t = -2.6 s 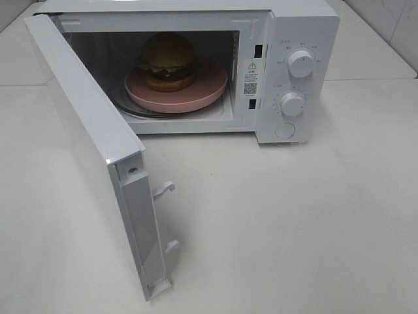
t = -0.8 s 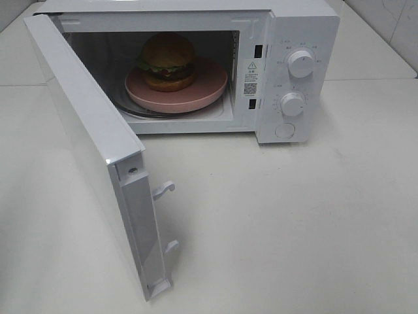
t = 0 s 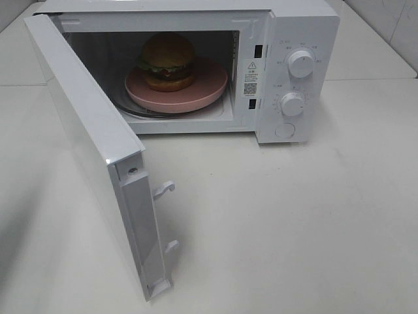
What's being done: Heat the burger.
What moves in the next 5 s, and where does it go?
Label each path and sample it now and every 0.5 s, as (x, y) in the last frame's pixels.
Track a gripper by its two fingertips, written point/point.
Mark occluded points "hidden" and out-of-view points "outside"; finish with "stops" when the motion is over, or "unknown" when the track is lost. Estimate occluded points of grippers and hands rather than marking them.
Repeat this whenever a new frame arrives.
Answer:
white microwave door: (95, 144) (95, 144) (101, 142) (116, 132) (133, 115) (150, 97) (160, 86) stops
left gripper: outside outside (51, 101)/(51, 105) (91, 104)/(93, 108) (134, 85)/(137, 89) (177, 67)/(180, 70) (207, 56)/(211, 60) (218, 58)/(221, 61) (231, 67)/(235, 70) (250, 85)/(254, 89) (247, 114)/(254, 119)

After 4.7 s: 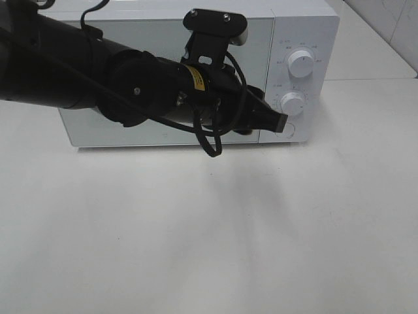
left gripper: (257, 93)/(262, 97) (240, 129)/(250, 134) (108, 136)/(158, 147) (29, 140)/(103, 154) outside outside outside outside outside outside outside

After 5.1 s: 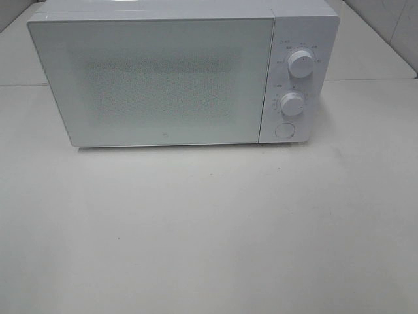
right gripper: outside outside outside outside outside outside (386, 72)/(410, 63) (338, 94)/(364, 83) (299, 104)/(321, 99) (291, 105)/(329, 107) (293, 103)/(331, 108)

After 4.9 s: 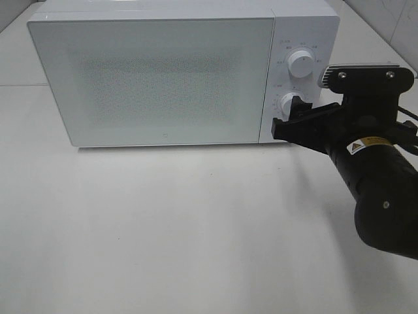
right gripper: (295, 102)/(334, 107) (284, 108)/(322, 110) (281, 101)/(315, 104) (275, 101)/(311, 104) (271, 102)/(309, 104) (270, 104)/(308, 105) (273, 102)/(306, 103) (280, 101)/(304, 104) (285, 96)/(300, 112) (288, 95)/(297, 113) (290, 93)/(294, 114)

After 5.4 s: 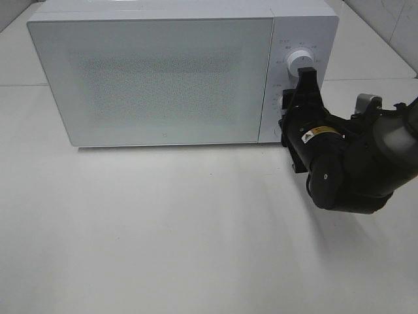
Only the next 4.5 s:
right gripper: (291, 92)/(292, 115) (280, 83)/(284, 119) (268, 87)/(276, 119) (253, 111)/(268, 114) (276, 138)/(291, 133) (324, 165)/(335, 169) (363, 187)/(370, 198) outside outside outside

